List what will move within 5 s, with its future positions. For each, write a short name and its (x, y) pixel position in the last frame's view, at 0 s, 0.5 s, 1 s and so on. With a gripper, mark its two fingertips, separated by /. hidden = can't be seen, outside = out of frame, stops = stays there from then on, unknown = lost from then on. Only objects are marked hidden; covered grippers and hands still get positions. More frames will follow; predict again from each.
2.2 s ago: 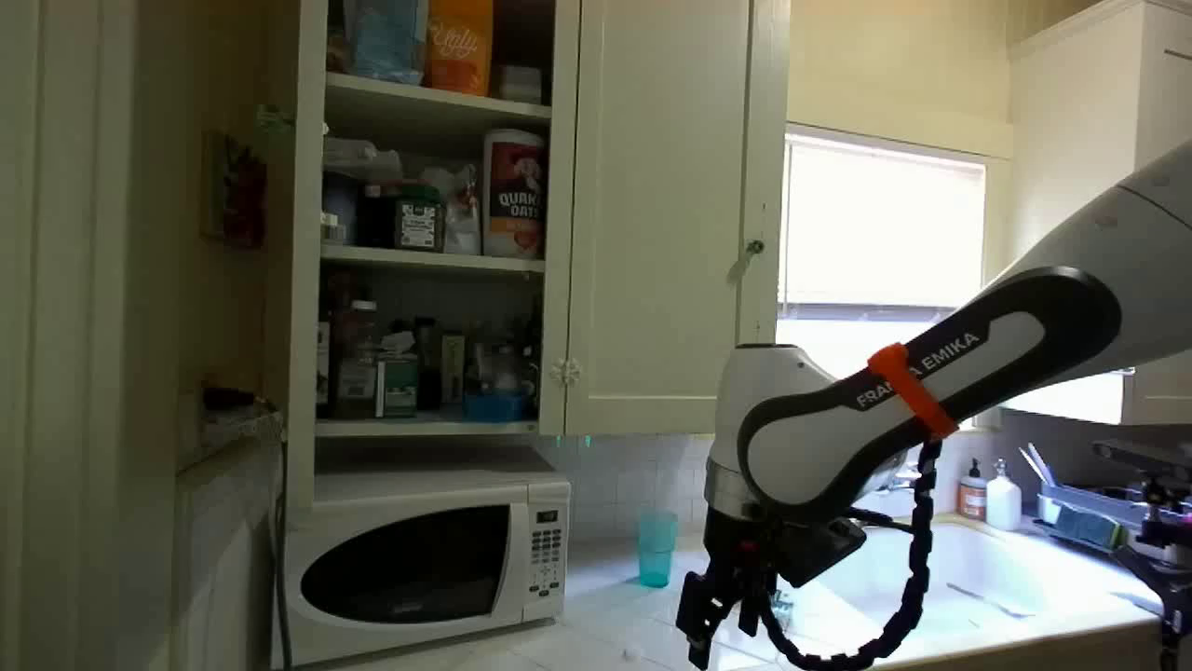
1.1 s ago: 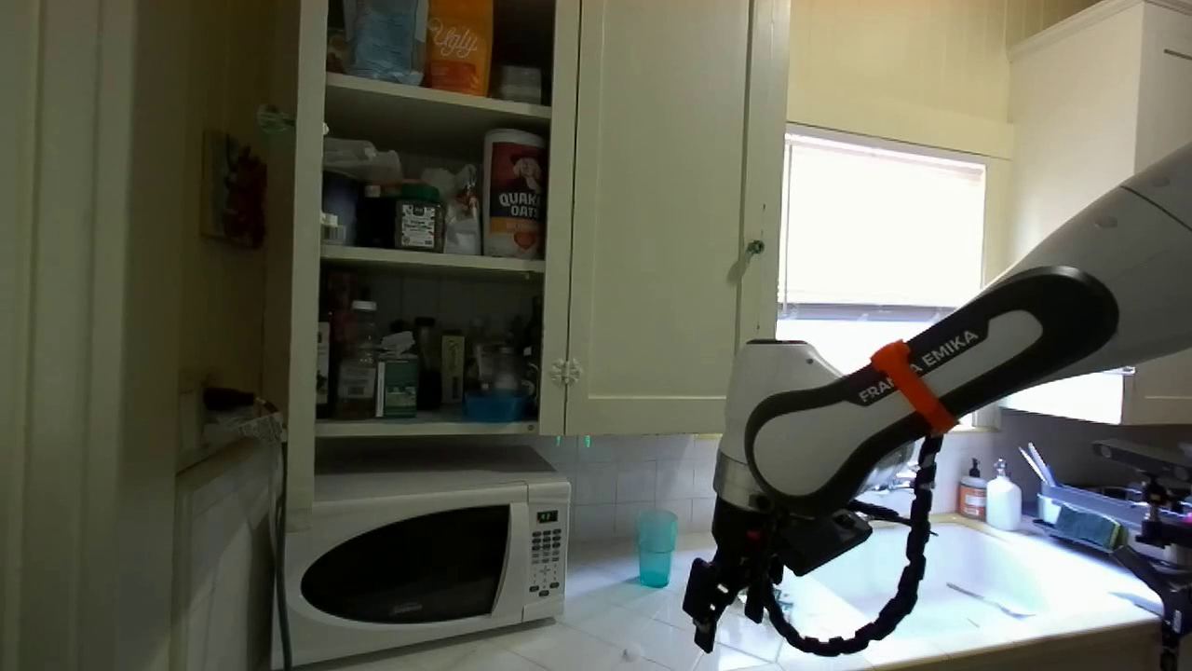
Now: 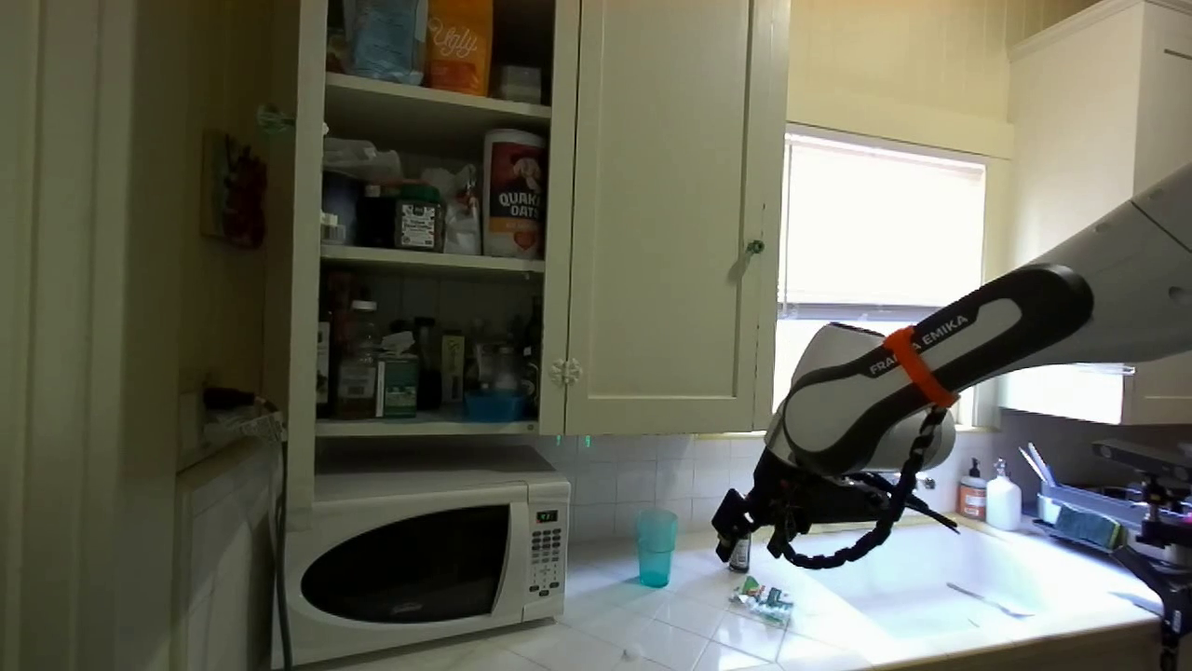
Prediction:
gripper: (771, 554)/(724, 559) (789, 530)/(743, 534) (757, 535)/(713, 541) (757, 533)/(712, 537) (731, 550)/(688, 553) (708, 565)/(667, 574) (703, 568)/(663, 579) (703, 565)/(663, 576) (701, 560)/(662, 570) (688, 567)/(650, 574) (686, 566)/(648, 573)

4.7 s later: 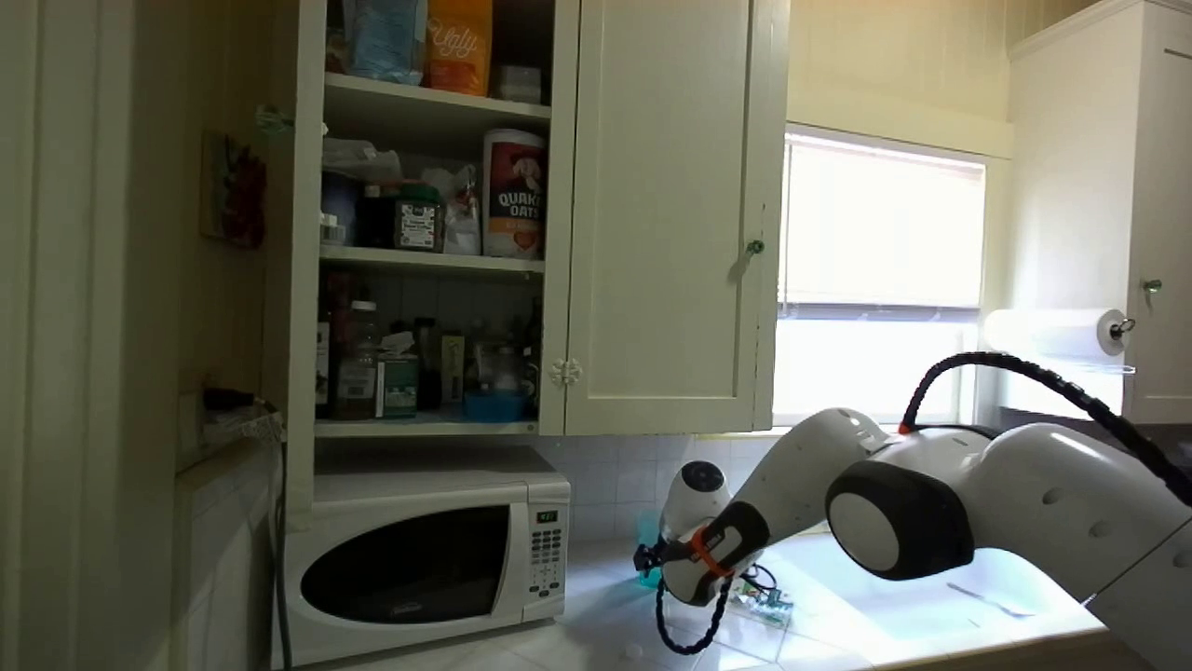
teal plastic cup: (656, 548) (656, 548) (656, 548) (657, 548) (661, 548) (653, 550) (639, 547) (652, 542) (691, 553) (703, 535) (688, 512)
gripper: (685, 566)/(647, 574) (686, 565)/(648, 572) (687, 562)/(649, 570) (684, 559)/(647, 567) (681, 560)/(652, 566) (672, 561)/(644, 568) (653, 563)/(624, 574) (669, 553)/(639, 565) (708, 578)/(676, 588) (747, 560)/(714, 572) (689, 519)/(658, 539)

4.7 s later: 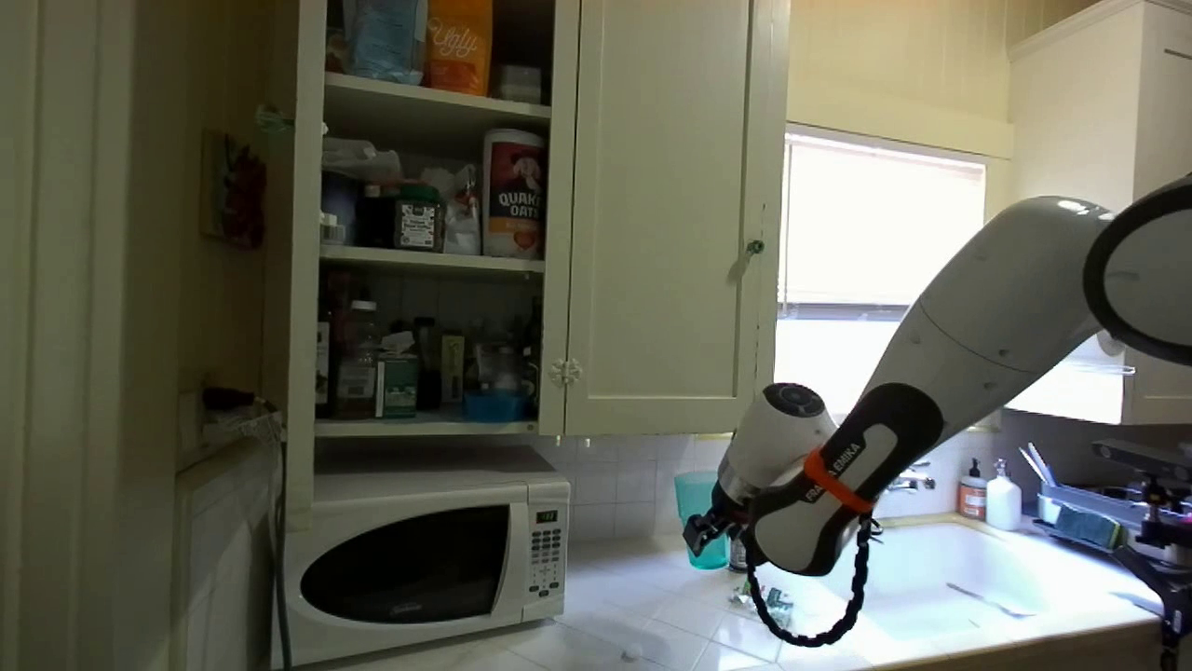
teal plastic cup: (704, 520) (674, 505) (644, 491) (610, 471) (561, 431) (538, 408) (514, 385) (498, 366) (500, 358) (481, 350) (486, 355)
gripper: (727, 538)/(695, 553) (662, 505)/(631, 528) (648, 496)/(618, 521) (646, 488)/(616, 513) (580, 442)/(551, 470) (535, 410)/(504, 432) (513, 382)/(482, 398) (519, 381)/(488, 397) (519, 369)/(488, 383) (497, 348)/(464, 362) (505, 346)/(471, 355)

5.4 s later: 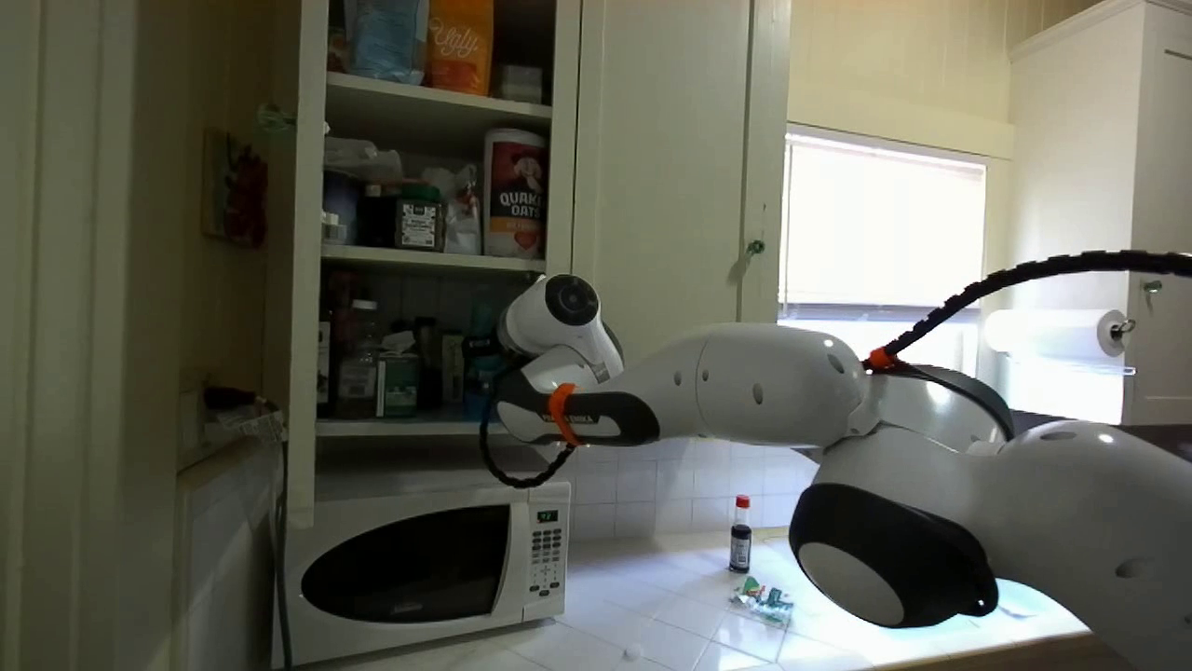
teal plastic cup: (490, 360) (494, 365) (499, 371) (501, 373) (495, 371) (500, 372) (499, 374) (490, 378) (497, 383) (507, 383) (509, 380)
gripper: (511, 349)/(475, 354) (516, 359)/(481, 359) (514, 375)/(479, 372) (515, 394)/(480, 393) (518, 394)/(473, 395) (518, 383)/(473, 386) (518, 364)/(471, 367) (505, 360)/(455, 364) (527, 365)/(479, 365) (542, 364)/(496, 361) (539, 361)/(494, 362)

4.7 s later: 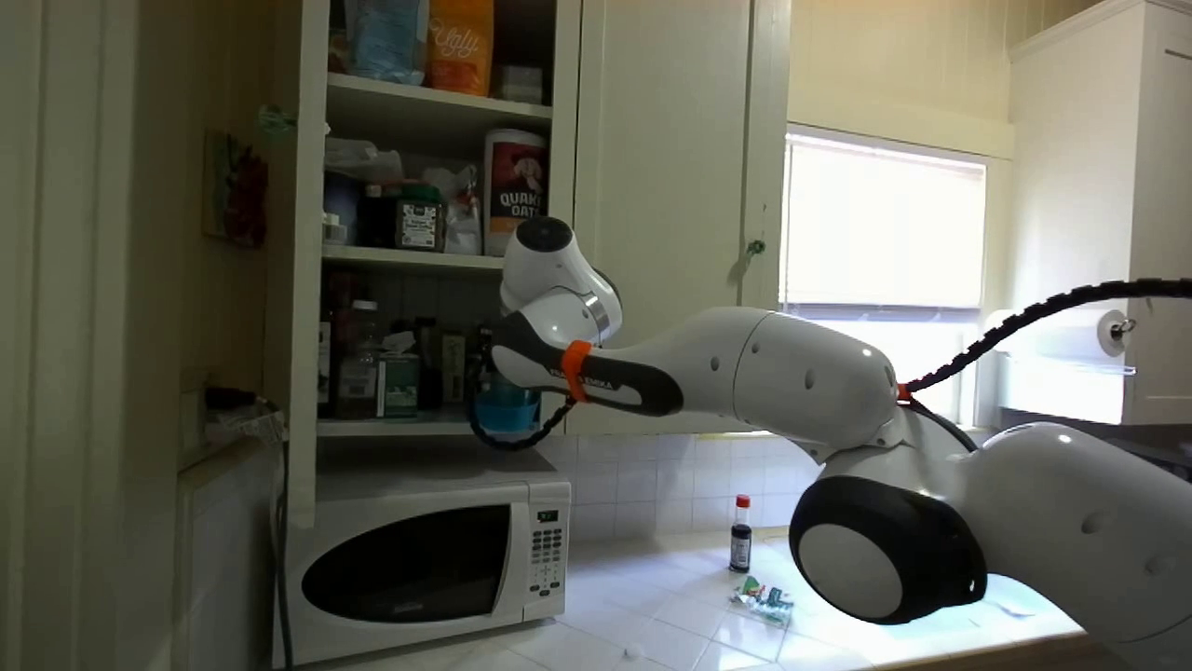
teal plastic cup: (507, 382) (512, 379) (504, 373) (495, 367) (486, 358) (484, 356) (486, 356) (486, 358) stops
gripper: (541, 363)/(495, 362) (537, 359)/(493, 362) (531, 356)/(488, 364) (513, 354)/(472, 365) (509, 348)/(470, 360) (507, 345)/(467, 354) (512, 343)/(472, 354) (512, 340)/(473, 353) (498, 324)/(458, 329) (498, 315)/(458, 322) (500, 323)/(458, 331)

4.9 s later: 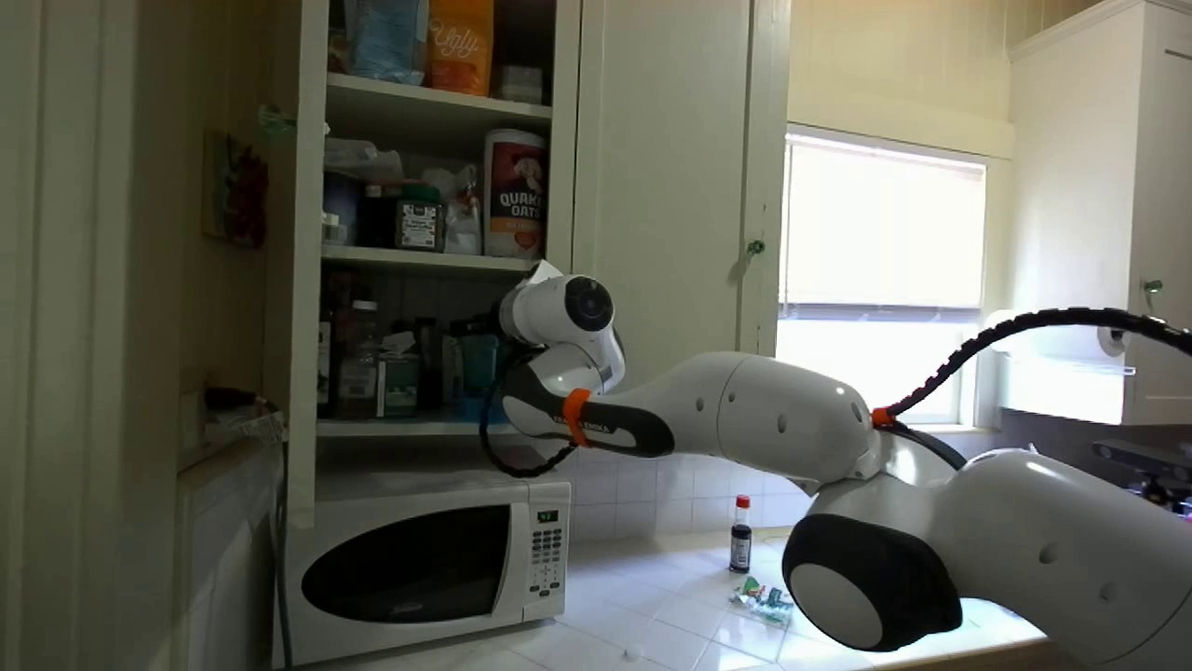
gripper: (503, 321)/(461, 329) (507, 327)/(465, 337) (515, 341)/(472, 351) (514, 343)/(470, 353) (510, 338)/(467, 350) (507, 337)/(464, 347) (516, 334)/(472, 344) (513, 340)/(470, 350) (504, 339)/(460, 348) (515, 330)/(472, 344) (512, 338)/(470, 349)

